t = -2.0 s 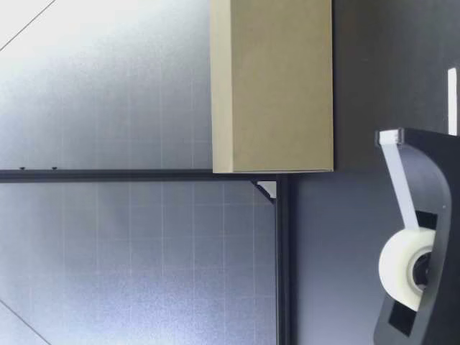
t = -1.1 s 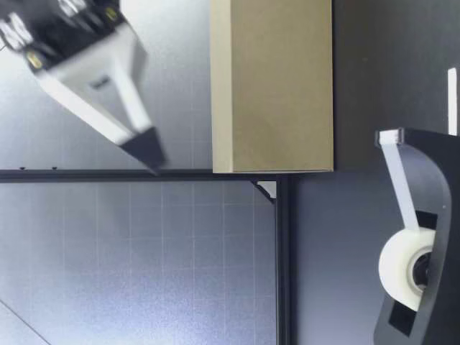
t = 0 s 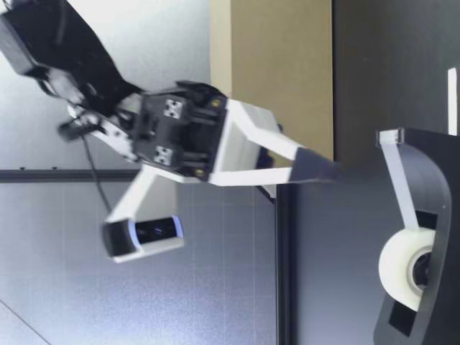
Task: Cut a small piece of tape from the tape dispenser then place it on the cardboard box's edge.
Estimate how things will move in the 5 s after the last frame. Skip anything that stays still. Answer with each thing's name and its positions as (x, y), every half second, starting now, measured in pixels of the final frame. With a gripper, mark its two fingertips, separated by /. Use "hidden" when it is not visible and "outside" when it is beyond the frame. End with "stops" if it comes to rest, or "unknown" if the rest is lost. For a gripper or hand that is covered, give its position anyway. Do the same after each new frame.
small piece of translucent tape: (395, 166) (395, 166) (395, 166) (395, 166) (391, 167) (378, 148) (377, 107) (382, 91) (374, 96) (243, 130) (172, 167)
left gripper: (339, 172)/(331, 170) (360, 173)/(353, 168) (381, 174)/(376, 165) (393, 174)/(390, 167) (393, 175)/(392, 172) (375, 158)/(374, 155) (374, 116)/(374, 113) (381, 96)/(380, 93) (370, 99)/(369, 96) (239, 131)/(238, 129) (167, 168)/(168, 165)

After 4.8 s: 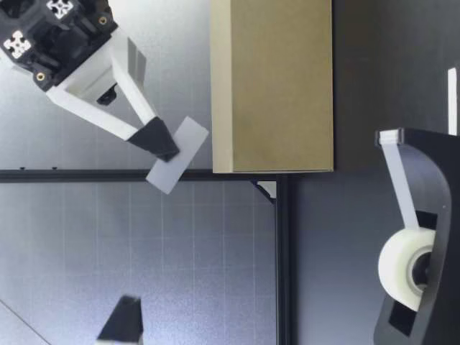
small piece of translucent tape: (178, 155) (163, 185) (154, 209) (156, 216) (155, 215) (150, 199) (195, 179) (220, 173) (230, 171) stops
left gripper: (173, 156)/(174, 153) (158, 186)/(159, 183) (150, 210)/(151, 207) (152, 219)/(152, 216) (150, 219)/(152, 214) (128, 178)/(133, 172) (129, 143)/(133, 140) (168, 148)/(172, 145) (200, 160)/(205, 157) (211, 168)/(215, 165) (221, 176)/(225, 172)
right gripper: (129, 297)/(134, 299) (130, 260)/(141, 258) (135, 235)/(148, 234) (142, 231)/(151, 233) (144, 230)/(146, 231) (140, 210)/(144, 211) (189, 186)/(192, 187) (216, 179)/(220, 180) (227, 178)/(233, 180) (227, 178)/(237, 183) (228, 179)/(242, 187)

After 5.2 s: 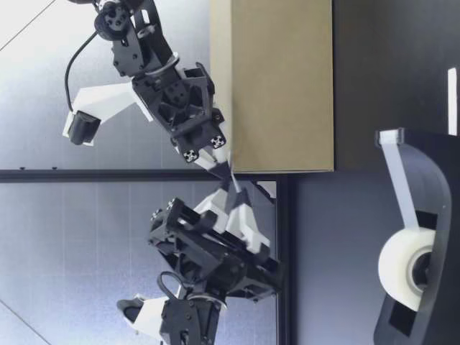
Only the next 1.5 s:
left gripper: (226, 179)/(229, 175) (178, 169)/(183, 166) (102, 148)/(108, 145) (98, 109)/(103, 106)
right gripper: (228, 179)/(244, 188) (202, 183)/(221, 196) (141, 185)/(154, 195) (123, 181)/(130, 183)

